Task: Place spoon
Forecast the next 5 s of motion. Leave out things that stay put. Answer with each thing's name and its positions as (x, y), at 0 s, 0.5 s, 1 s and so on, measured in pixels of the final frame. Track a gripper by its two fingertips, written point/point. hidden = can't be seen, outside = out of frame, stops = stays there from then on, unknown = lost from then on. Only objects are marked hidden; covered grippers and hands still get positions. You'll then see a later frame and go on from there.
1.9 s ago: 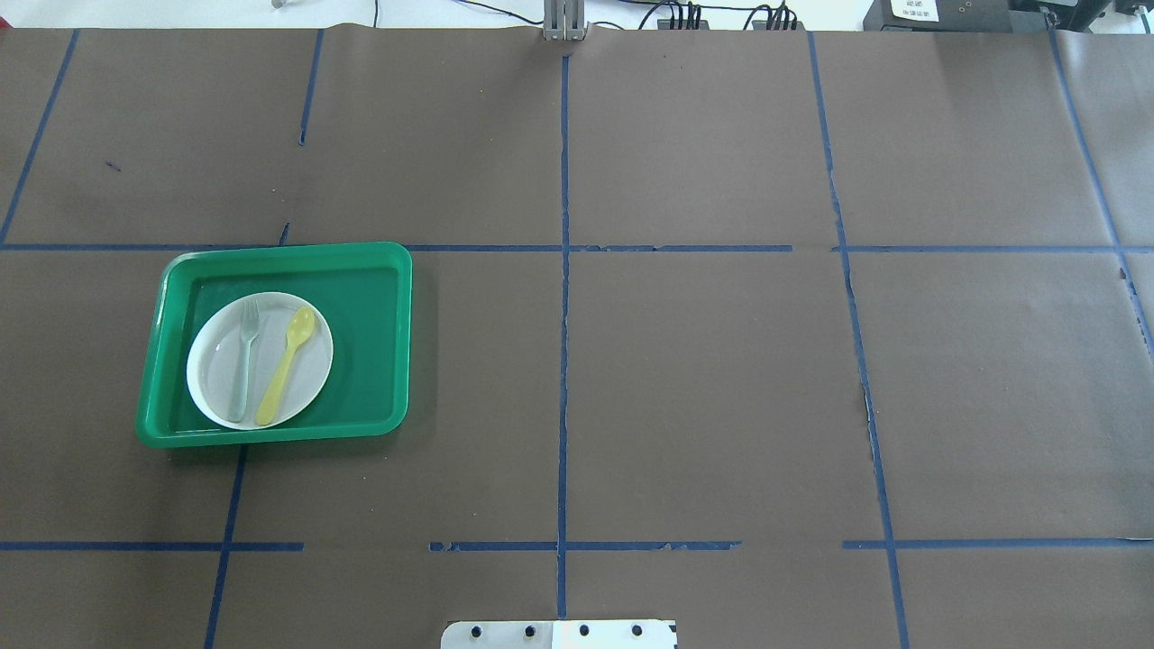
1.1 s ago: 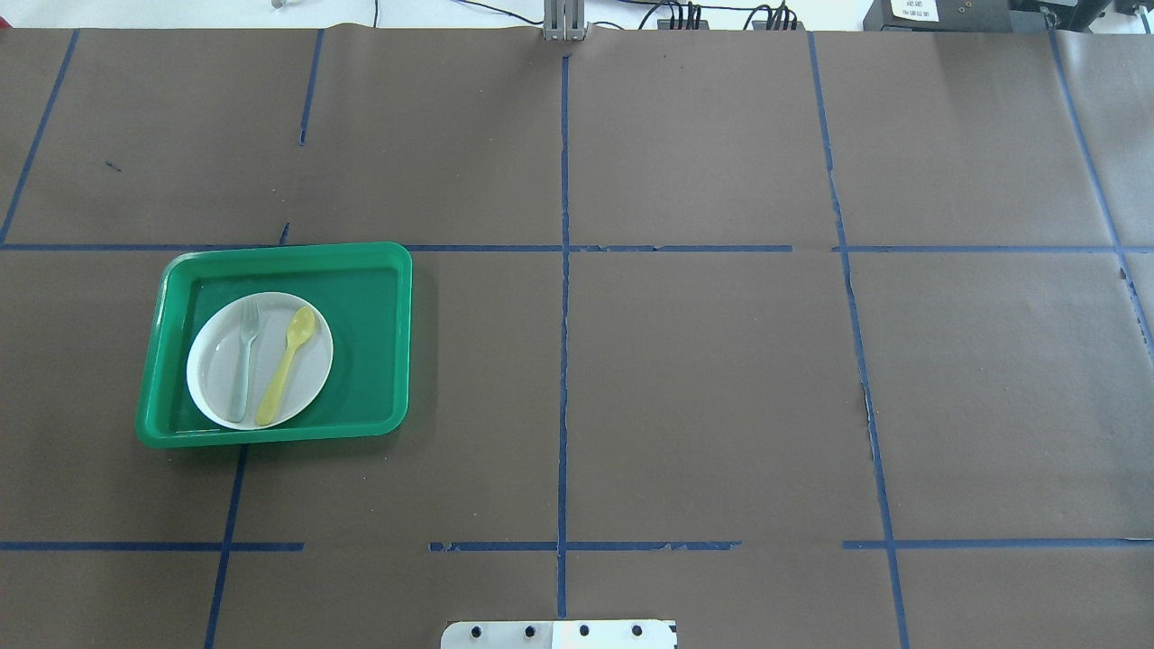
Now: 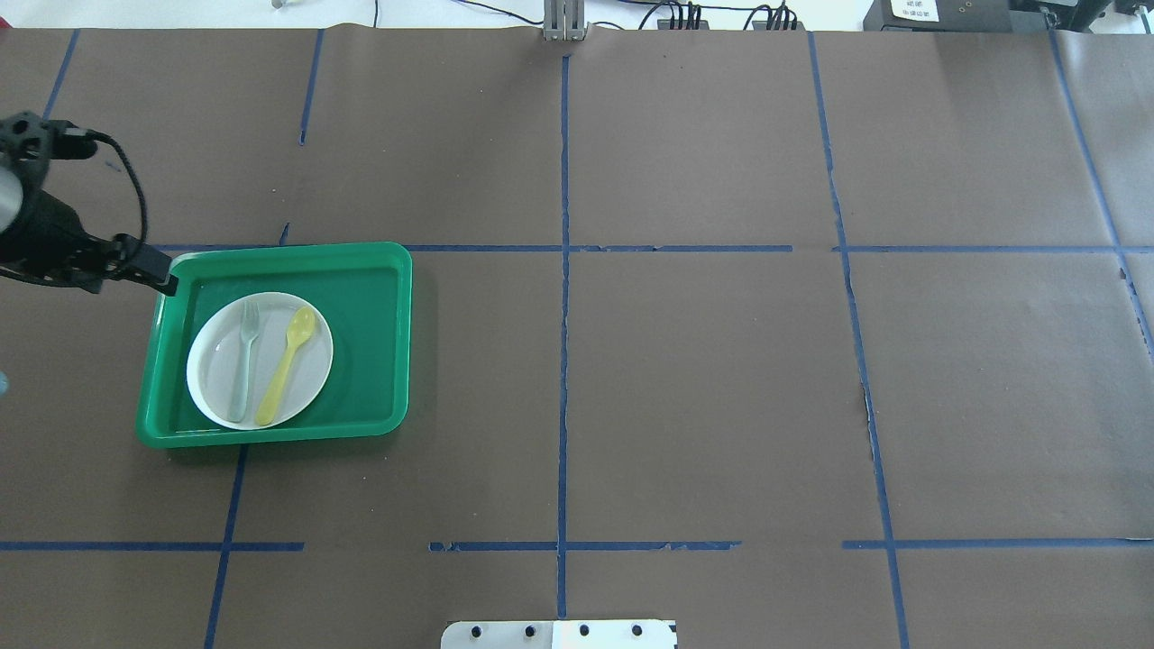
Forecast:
yellow plastic spoon: (287, 362) (287, 362) (287, 362) (287, 362) (287, 362) (287, 362) (287, 362) (281, 361) (259, 327) (233, 287) (275, 287)
robot's left gripper: (98, 287)/(168, 290) (197, 324)/(266, 326) (238, 349)/(294, 352) (259, 357)/(305, 360) (263, 357)/(308, 361) (262, 359)/(307, 363) (271, 361)/(303, 363) (279, 362)/(289, 363) (248, 324)/(258, 325) (228, 281)/(239, 281) (305, 294)/(316, 293)

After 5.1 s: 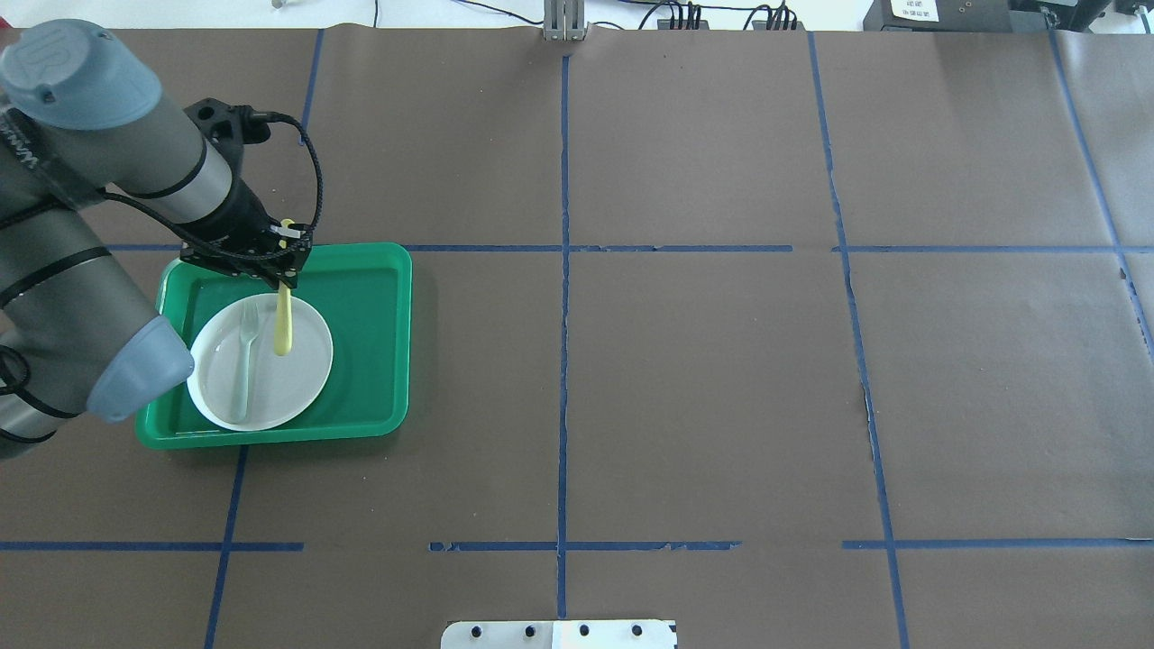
yellow plastic spoon: (285, 288) (345, 327) (361, 348) (366, 349) stops
robot's left gripper: (314, 299)/(325, 298) (345, 330)/(356, 329) (357, 346)/(367, 346) (349, 343)/(382, 342) (306, 297)/(376, 293) (191, 174)/(274, 167) outside/(66, 171) outside outside outside outside

